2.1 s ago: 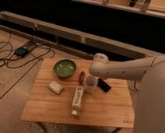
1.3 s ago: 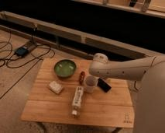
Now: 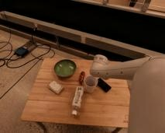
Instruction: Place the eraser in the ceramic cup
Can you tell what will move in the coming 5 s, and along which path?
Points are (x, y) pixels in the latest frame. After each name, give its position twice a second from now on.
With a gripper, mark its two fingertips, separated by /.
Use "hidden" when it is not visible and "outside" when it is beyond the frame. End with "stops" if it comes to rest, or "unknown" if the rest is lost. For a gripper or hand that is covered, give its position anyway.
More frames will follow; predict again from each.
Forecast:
robot's right gripper: (109, 82)/(106, 75) (112, 84)/(107, 73) (113, 83)/(109, 72) (114, 83)/(109, 72) (115, 84)/(109, 70) (115, 84)/(110, 70) (114, 83)/(109, 69) (115, 81)/(112, 66) (116, 83)/(115, 69) (112, 89)/(113, 75) (112, 94)/(114, 80)

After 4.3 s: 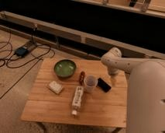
black eraser: (104, 85) (104, 85) (104, 85) (104, 85) (104, 85) (104, 85) (104, 85) (104, 85) (103, 84) (101, 83) (100, 83)
robot's right gripper: (114, 86)/(114, 72) (113, 93)/(114, 79) (108, 94)/(111, 80) (102, 95)/(106, 81) (101, 92)/(104, 82) (102, 87)/(103, 85) stops

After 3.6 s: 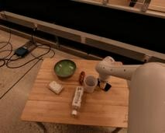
black eraser: (104, 85) (102, 84) (101, 83) (99, 83) (98, 82) (96, 81) (94, 81) (93, 80) (91, 80) (90, 79) (88, 78)
translucent plastic cup: (90, 84) (90, 84) (89, 85) (88, 85) (88, 85) (87, 86) (86, 86) (86, 86) (85, 87) (85, 87) (84, 88)
robot's right gripper: (102, 86)/(102, 85) (102, 86)/(102, 85) (102, 86)/(102, 85) (102, 86)/(102, 85) (102, 86)/(102, 85) (102, 86)/(102, 85) (98, 81)/(98, 80) (94, 79)/(94, 78) (92, 76)/(92, 75) (88, 77)/(88, 76) (88, 78)/(88, 77)

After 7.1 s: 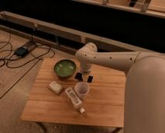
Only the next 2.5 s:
black eraser: (84, 78) (82, 72) (85, 73) (91, 79) (91, 86) (89, 89)
robot's right gripper: (85, 80)/(85, 79) (83, 75)/(83, 74) (84, 73)/(84, 72) (91, 79)/(91, 78) (91, 86)/(92, 85) (89, 91)/(90, 90)

